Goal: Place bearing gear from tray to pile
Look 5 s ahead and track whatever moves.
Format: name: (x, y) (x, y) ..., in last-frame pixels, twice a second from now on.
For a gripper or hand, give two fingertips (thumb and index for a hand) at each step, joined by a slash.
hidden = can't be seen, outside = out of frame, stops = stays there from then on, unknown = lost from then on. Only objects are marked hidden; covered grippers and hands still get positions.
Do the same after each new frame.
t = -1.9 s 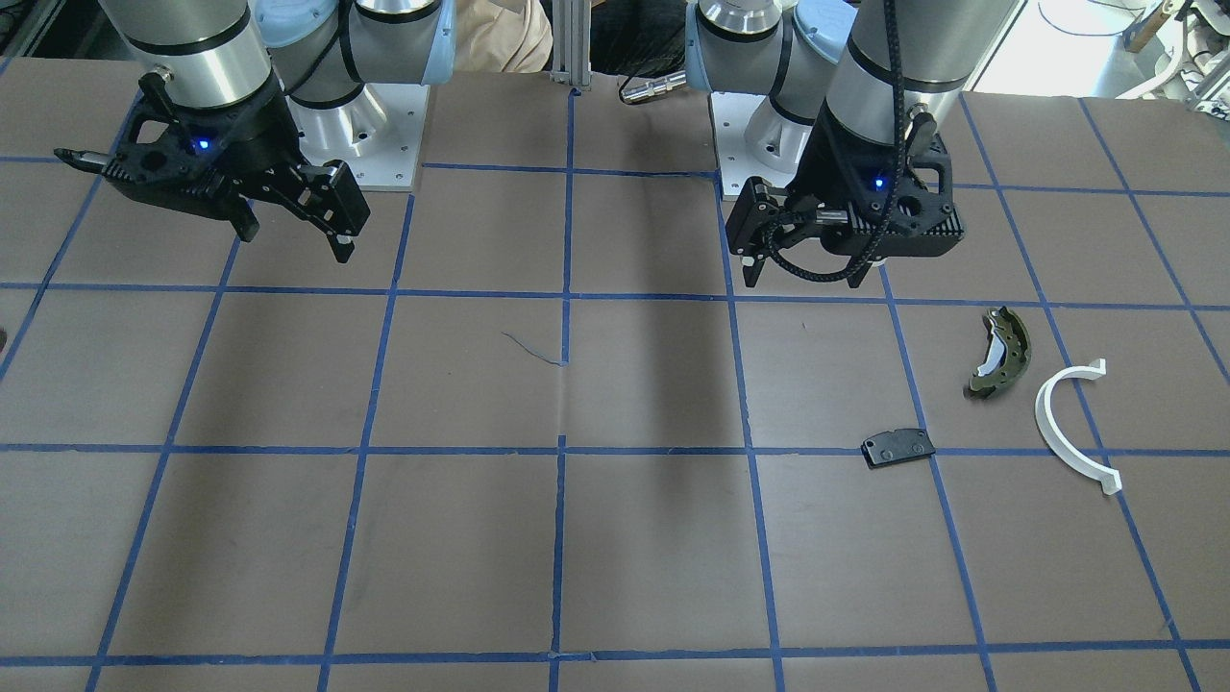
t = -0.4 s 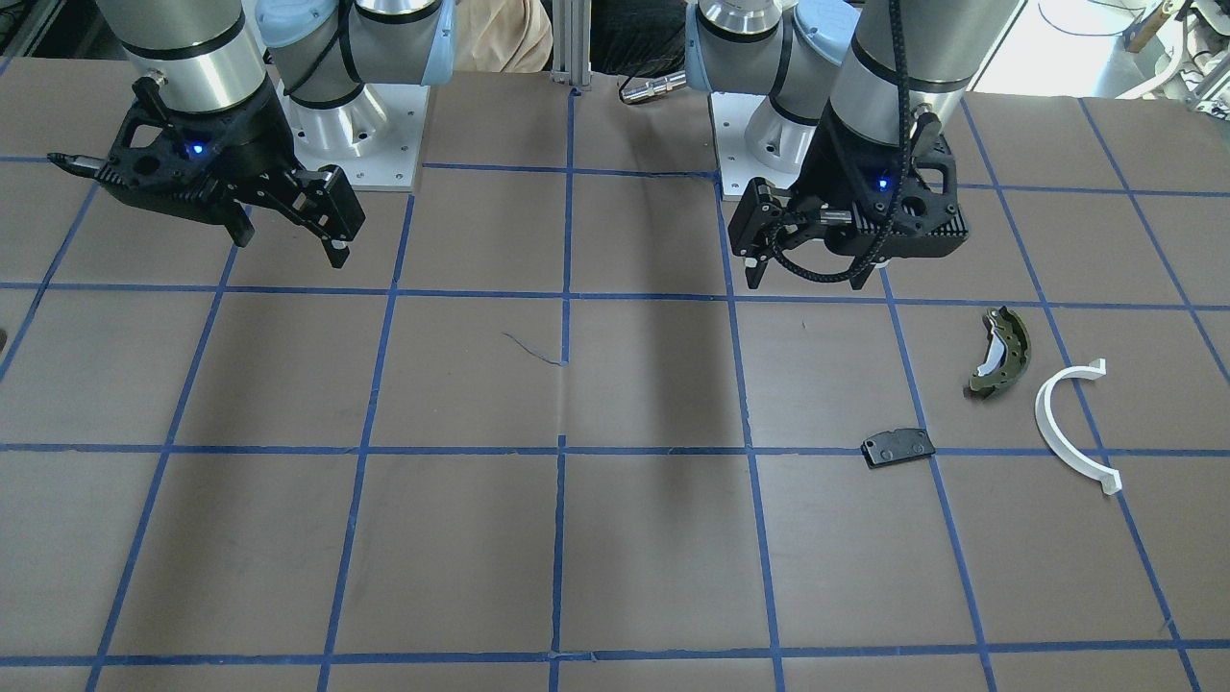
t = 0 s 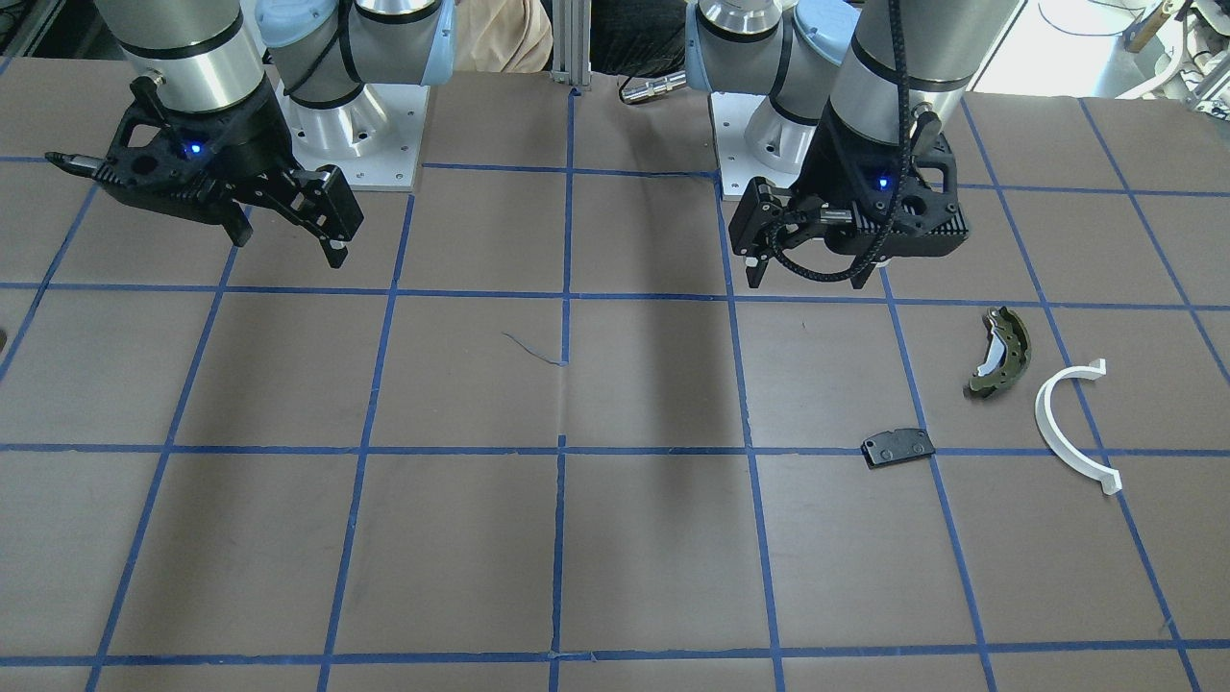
robot's right gripper: (338, 261)/(253, 241) (334, 262)/(249, 242) (286, 270)/(199, 251) (134, 273)/(39, 264) outside outside outside outside outside outside outside

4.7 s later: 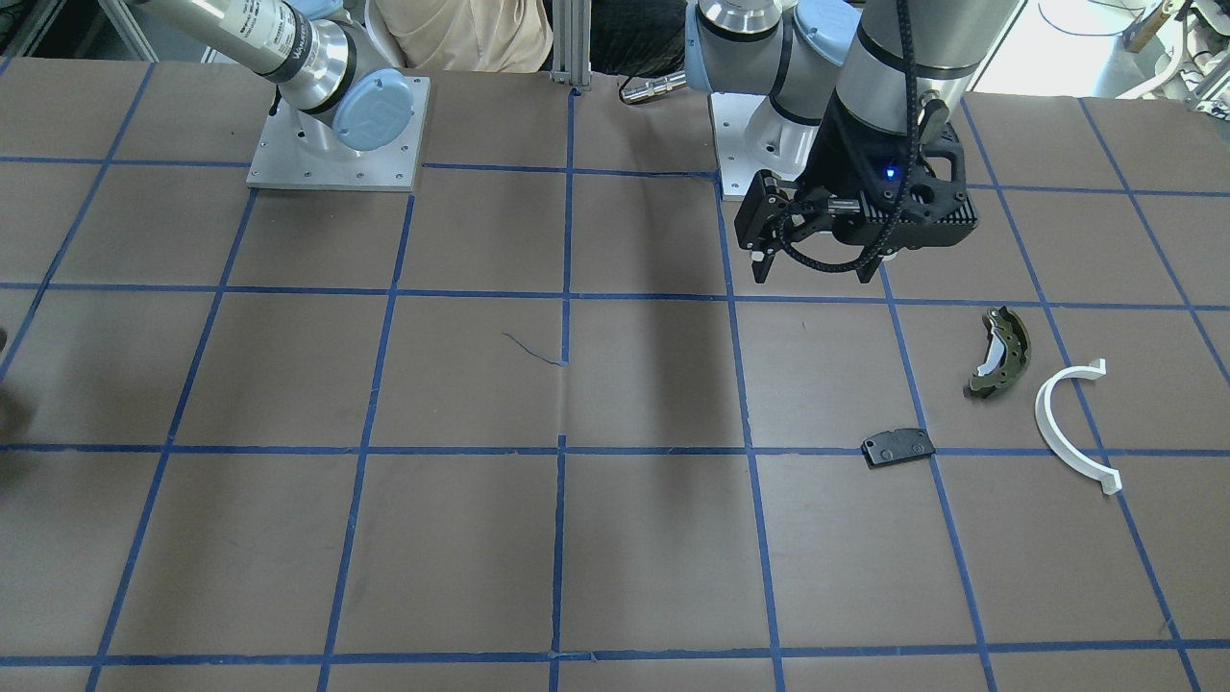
robot's left gripper: (855, 277)/(761, 276) (855, 277)/(761, 277) (855, 277)/(761, 277) (854, 277)/(760, 276) (854, 277)/(760, 277) (855, 278)/(761, 277) (856, 278)/(762, 277) (856, 278)/(762, 277) (856, 278)/(762, 277) (852, 285)/(760, 284) (836, 336)/(750, 334)
robot's right gripper: outside outside outside outside outside (144, 442)/(122, 445) (368, 428)/(348, 427) (509, 408)/(491, 406) (558, 406)/(541, 404) (583, 393)/(567, 391) (585, 393)/(568, 390)

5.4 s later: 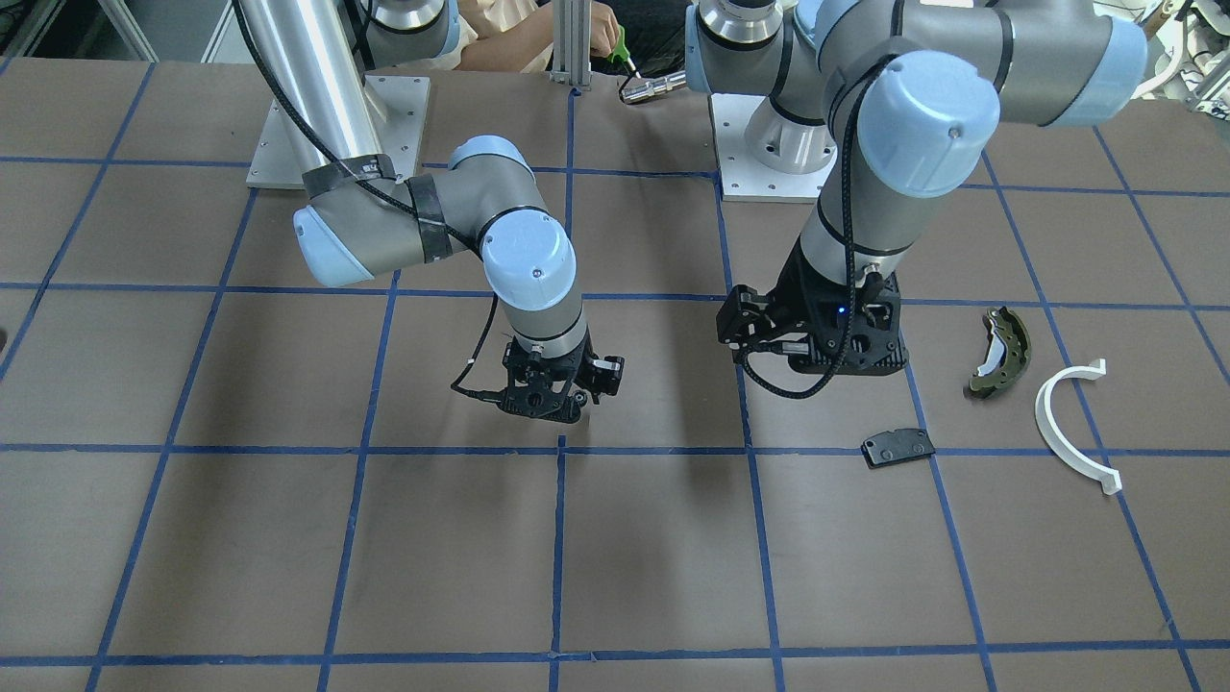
robot's left gripper: (819, 359)/(738, 357) (768, 397)/(696, 398) (696, 401)/(628, 404) (635, 393)/(570, 392) (616, 393)/(555, 391) (599, 399)/(568, 397) (615, 402)/(597, 402) (758, 389)/(740, 389) (869, 357)/(852, 356) (893, 349)/(877, 348) (916, 360)/(900, 360)
robot's right gripper: (595, 399)/(555, 393) (524, 424)/(457, 410) (309, 413)/(233, 404) (106, 385)/(21, 388) outside outside outside outside outside outside outside

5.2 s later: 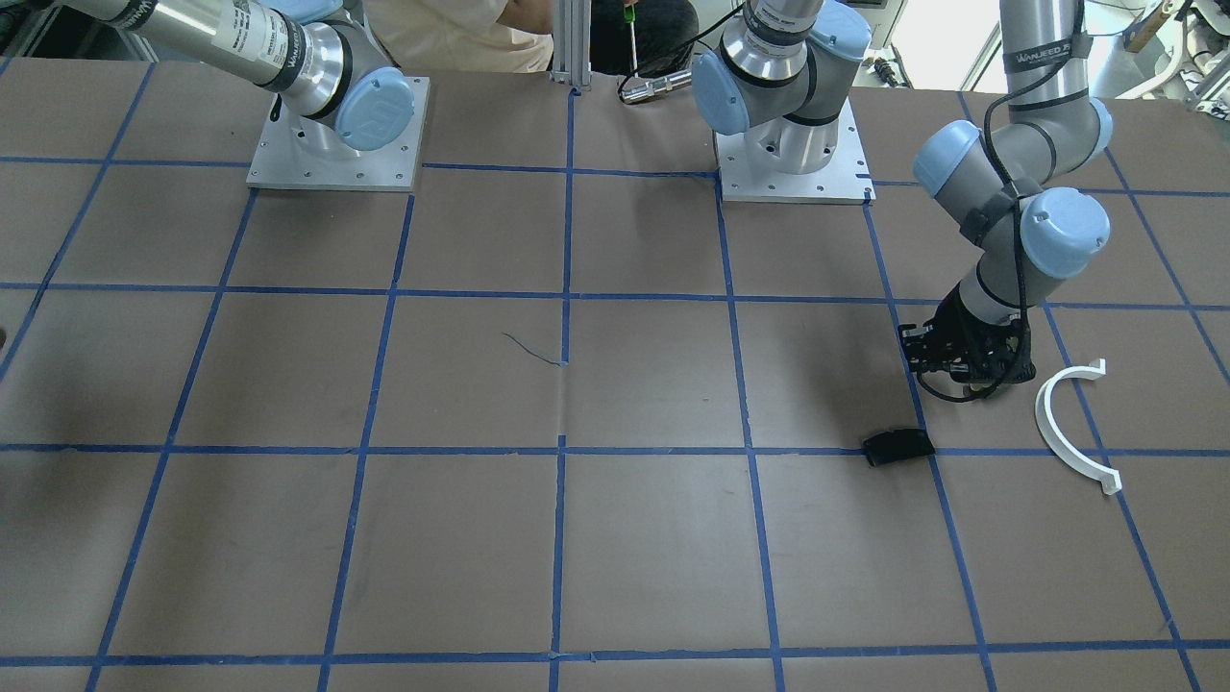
robot's left gripper: (925, 366)/(909, 366) (934, 376)/(918, 376) (952, 375)/(909, 375) (960, 364)/(893, 361) (910, 343)/(836, 344) (881, 281)/(796, 281) (861, 237)/(770, 232) (861, 233)/(770, 227) (859, 237)/(768, 231) (828, 287)/(744, 284) (729, 360)/(654, 358)
robot's right gripper: outside outside outside outside (232, 467)/(219, 467) (449, 447)/(437, 446) (569, 418)/(558, 416) (611, 400)/(599, 398) (620, 412)/(564, 407) (533, 404)/(457, 401) (407, 368)/(326, 362)

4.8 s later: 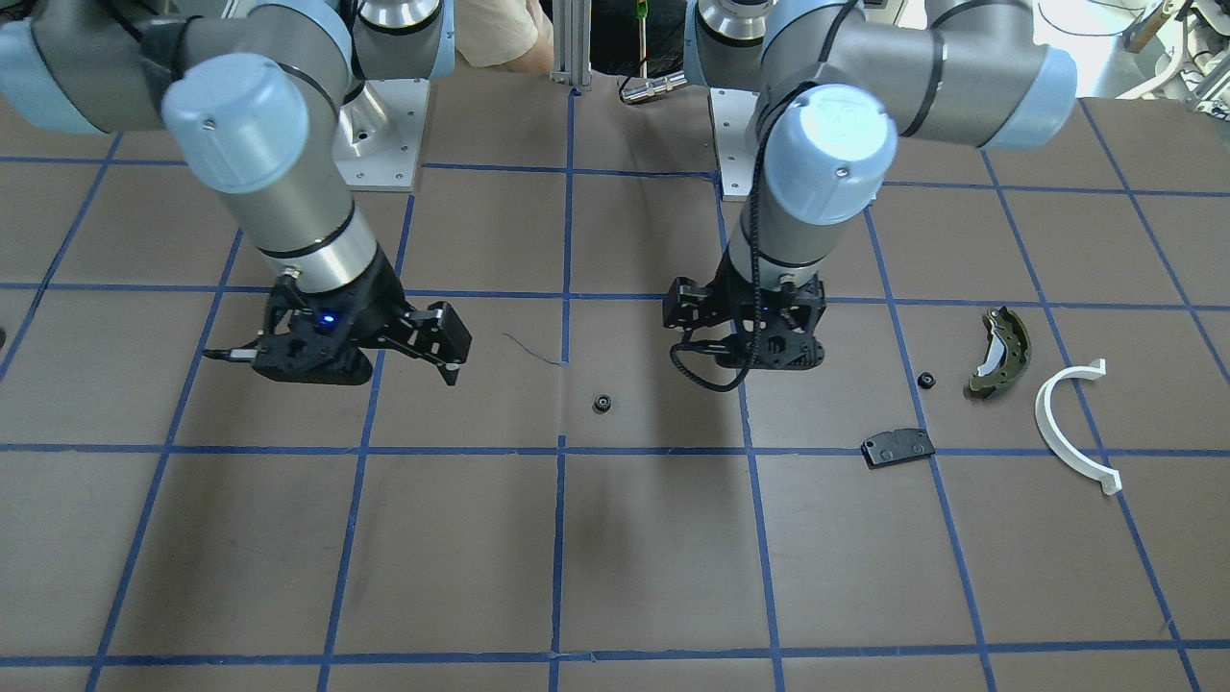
small black bearing gear: (602, 404) hidden hidden hidden hidden hidden hidden hidden hidden hidden (936, 406)
robot's left gripper: (769, 335)/(691, 332) (681, 390)/(611, 390) (635, 391)/(570, 392) (627, 391)/(569, 392) (613, 401)/(578, 401) (609, 407)/(592, 407) (685, 406)/(667, 405) (826, 396)/(808, 394) (934, 388)/(916, 385) (952, 392)/(935, 391) (946, 404)/(929, 402)
robot's right gripper: (456, 380)/(377, 376) (358, 342)/(275, 335) (321, 300)/(233, 290) (309, 279)/(216, 266) (308, 280)/(213, 266) (290, 276)/(193, 259) (296, 270)/(198, 255) (318, 267)/(224, 255) (318, 265)/(224, 254) (318, 265)/(224, 254) (308, 265)/(213, 252)

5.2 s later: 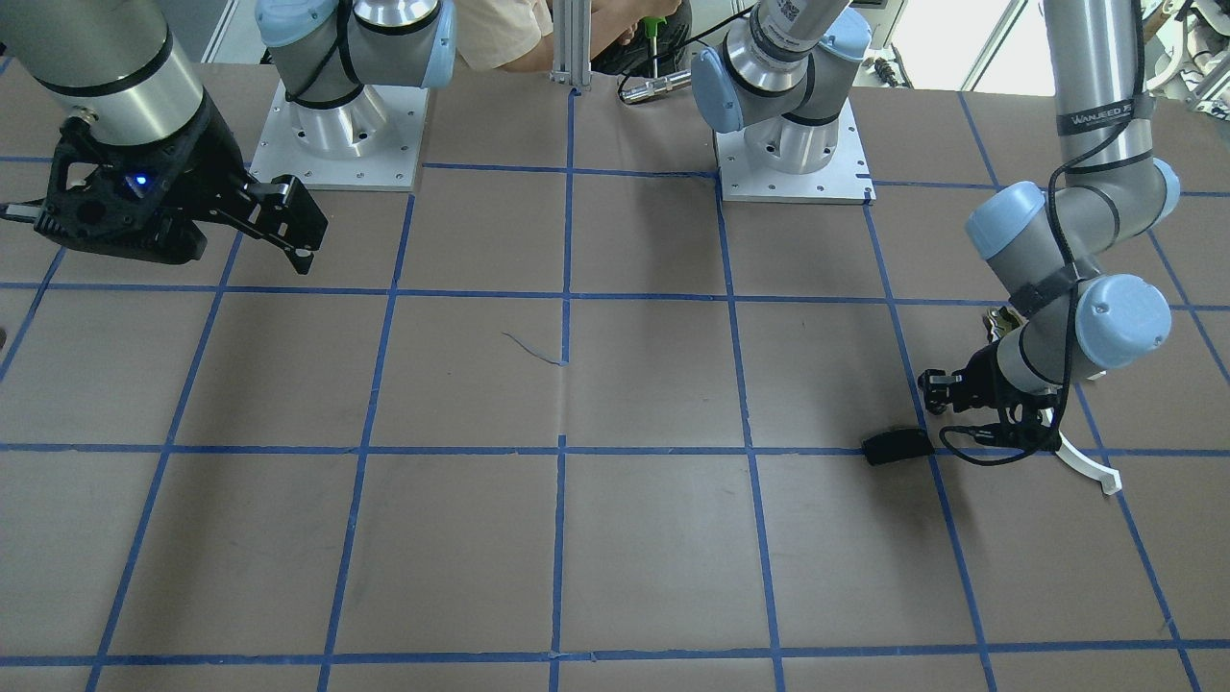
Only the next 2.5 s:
human hand on the right: (650, 19)/(665, 17) outside outside outside outside (627, 38)/(613, 58)
robot's left gripper: (955, 406)/(925, 403) (984, 399)/(918, 392) (980, 369)/(902, 362) (917, 315)/(829, 314) (866, 257)/(771, 254) (858, 248)/(763, 242)

